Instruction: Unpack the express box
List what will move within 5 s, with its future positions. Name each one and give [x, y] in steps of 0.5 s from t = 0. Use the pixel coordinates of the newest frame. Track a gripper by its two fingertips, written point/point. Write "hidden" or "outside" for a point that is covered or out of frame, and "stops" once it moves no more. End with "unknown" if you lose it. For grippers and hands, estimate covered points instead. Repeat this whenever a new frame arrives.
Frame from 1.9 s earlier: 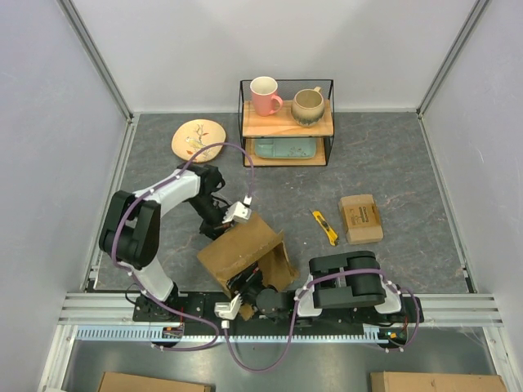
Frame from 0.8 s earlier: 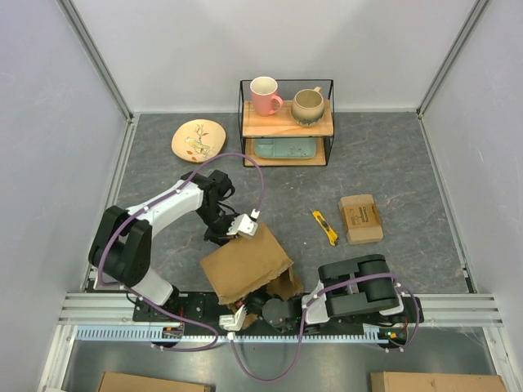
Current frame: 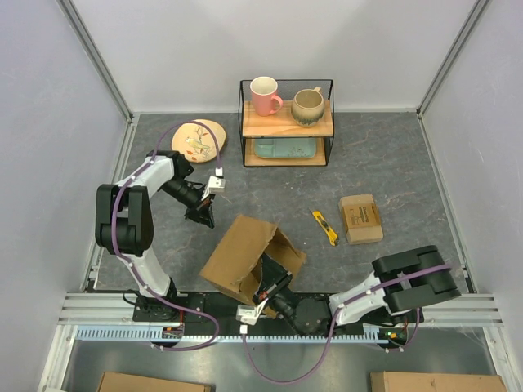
large cardboard express box: [249, 260] [253, 258] [257, 257] [253, 259] [248, 260] [245, 260] [241, 259] [238, 259] [243, 257] [256, 244] [263, 240]
robot's left gripper: [215, 226]/[215, 226] [218, 220]/[218, 220] [234, 233]/[234, 233] [245, 228]/[245, 228] [254, 226]/[254, 226] [252, 230]/[252, 230] [250, 234]/[250, 234] [247, 241]/[247, 241] [248, 244]/[248, 244] [226, 187]/[224, 204] [226, 203]/[222, 228]
robot's right gripper: [260, 254]/[260, 254] [276, 250]/[276, 250] [273, 268]/[274, 266] [252, 278]/[256, 263] [249, 273]/[245, 264] [246, 270]/[241, 261] [239, 261]/[233, 251] [232, 255]/[231, 244] [232, 253]/[241, 235] [243, 237]/[260, 218] [246, 245]/[259, 224]

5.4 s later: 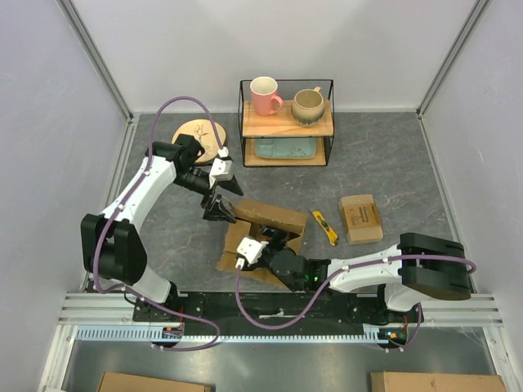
large cardboard express box: [264, 241] [265, 240] [265, 237] [262, 234] [248, 204] [261, 212] [266, 231] [264, 232] [256, 226] [246, 220] [239, 213]
small printed cardboard box: [263, 238] [264, 236] [263, 232] [257, 232] [244, 208] [253, 203] hidden hidden hidden hidden hidden
robot's left gripper: [243, 196]/[237, 220] [253, 217]/[252, 220] [251, 217]/[251, 217] [244, 215]/[244, 215] [235, 181]/[235, 181] [243, 183]/[243, 184] [237, 239]/[229, 265] [212, 201]/[220, 213] [223, 226]/[229, 228] [228, 214]/[236, 221] [233, 169]/[243, 195]
robot's right gripper: [247, 244]/[259, 224] [247, 243]/[259, 223] [267, 236]/[283, 217] [269, 236]/[287, 219] [277, 215]/[296, 204] [295, 193]/[314, 186] [295, 174]/[318, 169] [279, 187]/[304, 182] [266, 199]/[285, 198] [274, 201]/[288, 199] [251, 254]/[261, 234]

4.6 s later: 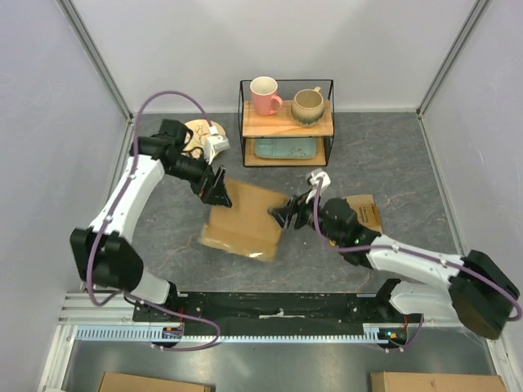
large cardboard express box: [244, 219] [238, 212] [241, 187] [251, 184] [251, 211] [243, 232] [243, 232] [243, 228] [244, 226] stops
small printed cardboard box: hidden hidden [194, 228] [186, 229] [178, 230] stops
robot's left gripper: [223, 191]/[233, 205] [237, 178]/[246, 204] [248, 146]/[257, 175] [256, 149]/[263, 179] [207, 180]/[218, 197] [182, 200]/[193, 209] [165, 211]/[179, 218] [160, 212]/[173, 217] [162, 210]/[174, 215] [165, 214]/[175, 221] [167, 213]/[175, 224]
robot's right gripper: [268, 210]/[283, 203] [252, 263]/[261, 243] [254, 236]/[267, 216] [263, 234]/[277, 213] [260, 223]/[280, 199] [233, 240]/[247, 209] [206, 272]/[203, 243] [188, 272]/[180, 246] [199, 259]/[191, 236] [189, 243]/[184, 222] [190, 237]/[188, 226]

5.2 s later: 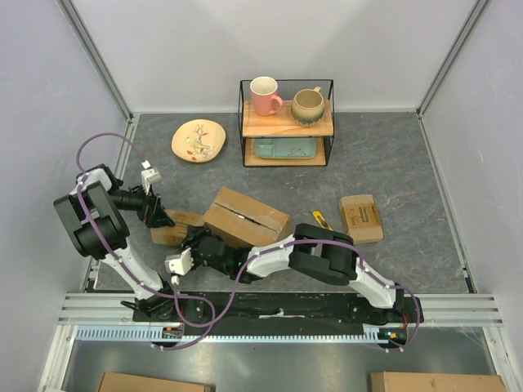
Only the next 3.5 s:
large cardboard express box: [246, 221] [249, 240] [253, 257] [253, 257] [253, 257] [253, 257] [254, 252] [254, 242]
small printed cardboard box: [177, 229] [184, 217] [194, 205] [336, 149] [328, 190] [339, 205] [352, 212] [342, 200]
small printed cardboard box: [361, 219] [361, 219] [361, 219] [361, 219] [361, 219] [361, 219] [364, 220] [378, 220]
robot's left gripper: [167, 211]/[175, 223] [147, 173]/[163, 193] [133, 133]/[155, 149] [181, 149]/[189, 171] [232, 165]/[243, 179] [231, 202]/[239, 225] [235, 214]/[243, 237] [234, 196]/[244, 220]
robot's right gripper: [191, 236]/[189, 226] [193, 226]/[194, 213] [205, 220]/[210, 205] [332, 165]/[347, 161] [329, 195]/[340, 197] [341, 209]/[349, 215] [352, 215]/[360, 222] [346, 216]/[365, 231]

